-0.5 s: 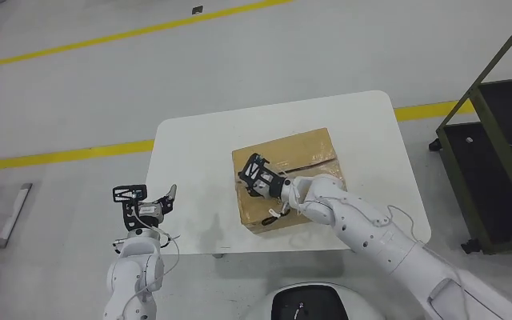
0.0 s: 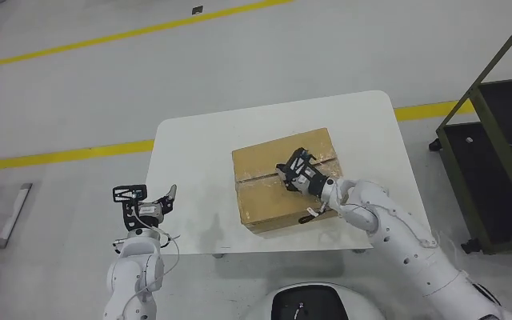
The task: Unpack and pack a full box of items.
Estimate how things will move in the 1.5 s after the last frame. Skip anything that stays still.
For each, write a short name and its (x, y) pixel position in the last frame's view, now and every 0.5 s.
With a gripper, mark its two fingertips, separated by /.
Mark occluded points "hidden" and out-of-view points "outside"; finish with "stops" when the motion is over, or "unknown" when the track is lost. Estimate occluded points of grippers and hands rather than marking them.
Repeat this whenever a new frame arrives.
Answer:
robot's left gripper: (128, 190)/(178, 187) (128, 190)/(178, 187) (159, 181)/(211, 192) (165, 185)/(217, 199)
robot's right gripper: (276, 168)/(276, 168) (351, 152)/(351, 152) (413, 143)/(414, 142) (421, 148)/(421, 148)

